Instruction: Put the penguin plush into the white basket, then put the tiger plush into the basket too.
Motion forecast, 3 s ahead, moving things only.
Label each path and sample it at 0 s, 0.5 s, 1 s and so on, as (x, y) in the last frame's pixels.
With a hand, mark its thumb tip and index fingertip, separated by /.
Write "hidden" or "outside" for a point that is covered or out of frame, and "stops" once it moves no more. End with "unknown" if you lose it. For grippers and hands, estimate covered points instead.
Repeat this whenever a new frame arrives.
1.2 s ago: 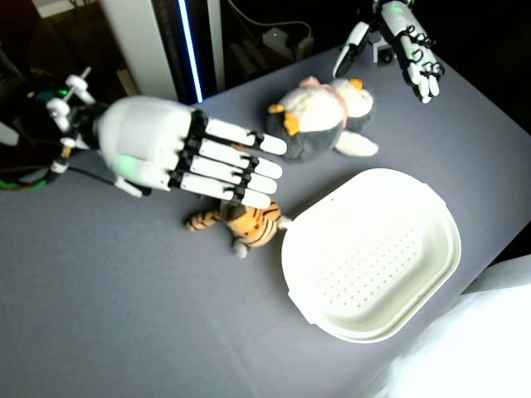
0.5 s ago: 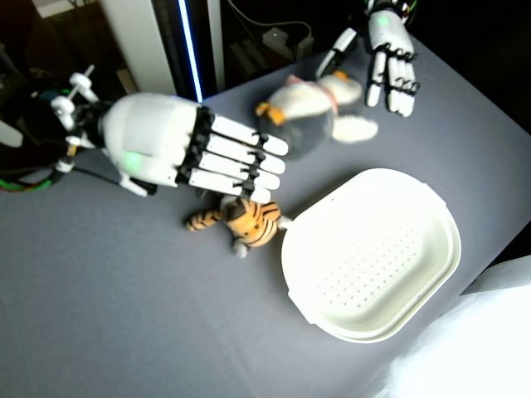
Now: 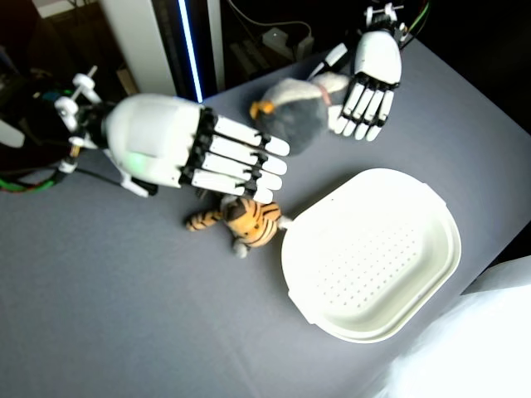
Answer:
grey and white penguin plush: (305, 109) (348, 129) (407, 170) (427, 193) (433, 200) stops
orange striped tiger plush: (239, 201) (239, 201) (239, 201) (239, 201) (239, 201) (241, 195) (244, 188)
left robot hand: (236, 142)/(289, 150) (236, 145)/(287, 154) (237, 145)/(289, 155) (232, 134)/(288, 135) (221, 129)/(266, 125) (221, 134)/(264, 129) (224, 140)/(268, 133)
right robot hand: (308, 82)/(337, 132) (356, 94)/(386, 131) (407, 127)/(459, 170) (402, 131)/(479, 157) (367, 94)/(441, 92) (360, 84)/(434, 74) (363, 81)/(440, 67)

